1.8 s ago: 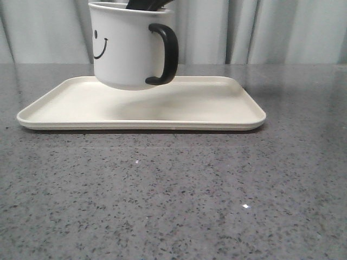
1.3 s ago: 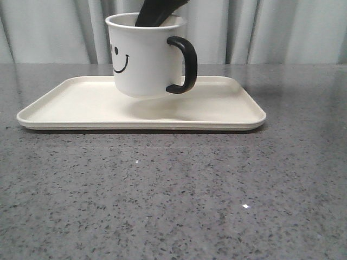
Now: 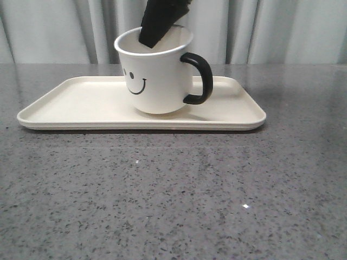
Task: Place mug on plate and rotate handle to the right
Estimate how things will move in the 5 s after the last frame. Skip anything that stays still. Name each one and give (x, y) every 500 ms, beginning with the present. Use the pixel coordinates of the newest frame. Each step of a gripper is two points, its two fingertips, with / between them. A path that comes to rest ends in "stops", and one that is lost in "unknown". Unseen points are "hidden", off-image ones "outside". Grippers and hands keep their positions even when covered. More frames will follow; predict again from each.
white smiley mug with black handle: (159, 70) (158, 69) (156, 67) (154, 66) (150, 64) (152, 64) (153, 64) (154, 64) (148, 68) (145, 68) (144, 69)
black robot gripper: (146, 45)/(143, 38) (142, 43)/(138, 36) (138, 41)/(134, 34) (134, 39)/(130, 31) (130, 37)/(126, 29) (130, 37)/(125, 29) (131, 37)/(125, 29) (131, 37)/(125, 29) (126, 41)/(121, 32) (123, 41)/(118, 32) (121, 41)/(116, 33)

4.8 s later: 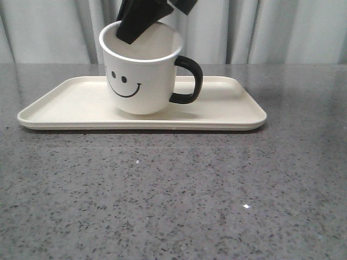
white smiley mug with black handle: (145, 68) (142, 69) (146, 71) (143, 73) (142, 74) (143, 74) (145, 75) (143, 75) (128, 81) stops
black robot gripper: (124, 41)/(118, 32) (118, 42)/(113, 33) (122, 44)/(117, 36) (120, 46)/(115, 37) (119, 46)/(114, 37) (120, 48)/(114, 38) (120, 51)/(114, 39) (115, 45)/(108, 32) (114, 38)/(105, 25) outside outside

